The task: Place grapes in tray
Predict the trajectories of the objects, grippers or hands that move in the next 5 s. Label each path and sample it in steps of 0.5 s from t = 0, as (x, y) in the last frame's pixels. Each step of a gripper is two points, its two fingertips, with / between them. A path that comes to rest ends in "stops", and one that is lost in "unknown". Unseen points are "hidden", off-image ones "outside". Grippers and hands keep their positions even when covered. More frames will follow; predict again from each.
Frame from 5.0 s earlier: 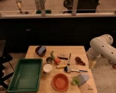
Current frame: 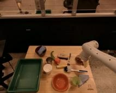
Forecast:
robot's right gripper: (84, 67)/(76, 57) (85, 67)/(76, 58) (86, 68)/(77, 59) (86, 69)/(77, 60) (87, 69)/(77, 61) (87, 70)/(78, 62) (87, 71)/(78, 63) (88, 71)/(78, 64) (88, 72)/(78, 64) (88, 72)/(77, 65) (87, 73)/(77, 66)

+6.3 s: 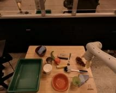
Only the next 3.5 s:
robot's right gripper: (87, 68)/(81, 58) (85, 66)/(81, 56) (84, 67)/(81, 57) (84, 67)/(81, 58) (83, 66)/(81, 61) (82, 62)/(82, 61) (82, 61)/(82, 60) (81, 60)/(81, 60)

